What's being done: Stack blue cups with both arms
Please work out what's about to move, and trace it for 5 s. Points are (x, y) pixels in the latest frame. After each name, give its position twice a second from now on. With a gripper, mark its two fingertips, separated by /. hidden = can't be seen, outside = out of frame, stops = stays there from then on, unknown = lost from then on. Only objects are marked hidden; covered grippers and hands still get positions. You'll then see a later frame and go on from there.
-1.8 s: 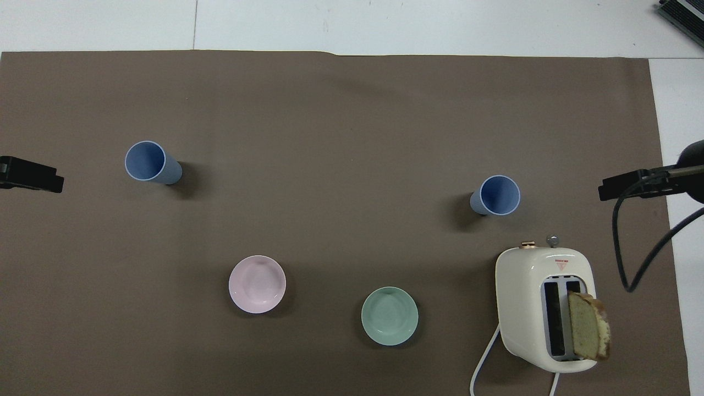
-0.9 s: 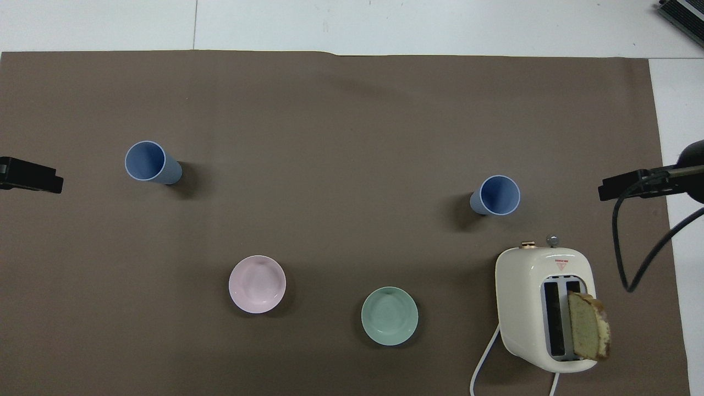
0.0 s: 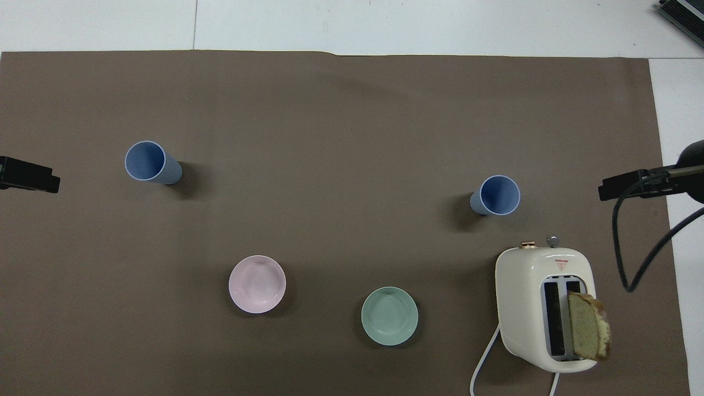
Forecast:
blue cup: (153, 163) (153, 163) (153, 163) (153, 163) (153, 163) (153, 163) (153, 163) (153, 163) (156, 161) (191, 161) (275, 185)
robot's left gripper: (50, 184)/outside (50, 184)/outside (51, 184)/outside (57, 184)/outside (53, 169)/outside (77, 155)/(18, 153) (116, 150)/(68, 149) (139, 158)/(98, 156) (133, 161)/(121, 161) (165, 154)/(163, 154) (268, 183)/(266, 183)

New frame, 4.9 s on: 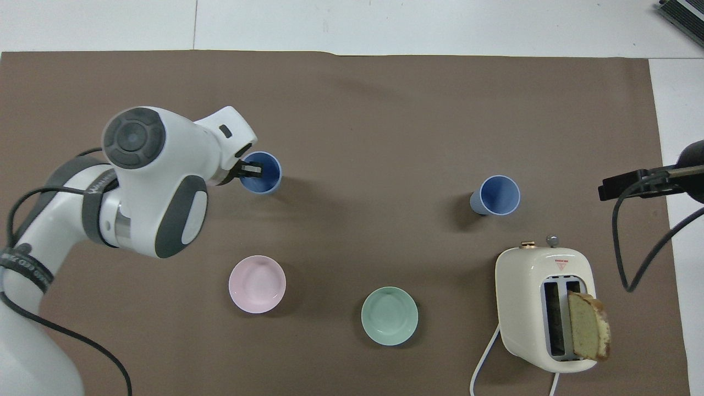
blue cup: (260, 173) (312, 214) stops
blue cup: (495, 196) (495, 196) (495, 196) (495, 196) (495, 196) (495, 196) (495, 196) (497, 195) (496, 192) (463, 189) (371, 197)
robot's left gripper: (240, 170)/(238, 169) (300, 208)/(290, 207) (306, 200)/(264, 193) (210, 176)/(162, 170) (87, 160)/(29, 151) (49, 162)/outside (31, 171)/outside (29, 177)/outside stops
robot's right gripper: (662, 188)/(603, 193) (663, 188)/(604, 193) (662, 192)/(604, 198) (645, 192)/(589, 197) (620, 199)/(571, 202) (573, 189)/(530, 194) (540, 188)/(501, 194) (517, 193)/(501, 196) (511, 194)/(510, 194) (484, 189)/(482, 189) (387, 199)/(385, 199)

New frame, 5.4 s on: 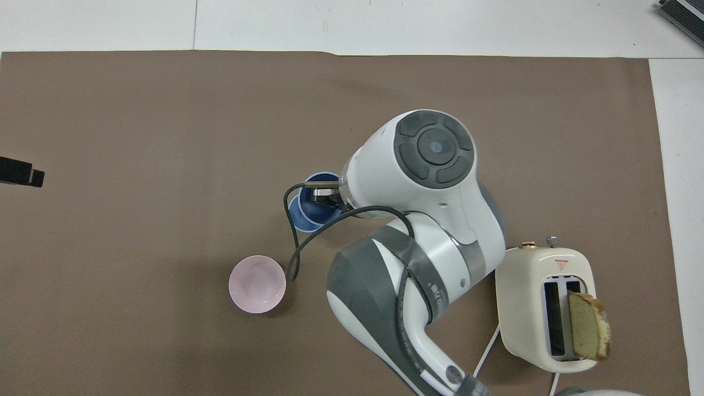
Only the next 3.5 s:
blue cup: (323, 197) (308, 210) stops
robot's right gripper: (346, 202)/(343, 202) (329, 213)/(327, 213) (329, 210)/(325, 210) (355, 207)/(318, 207) (411, 196)/(363, 194) (542, 176)/(487, 177) (619, 171)/(559, 176) (642, 174)/(582, 175)

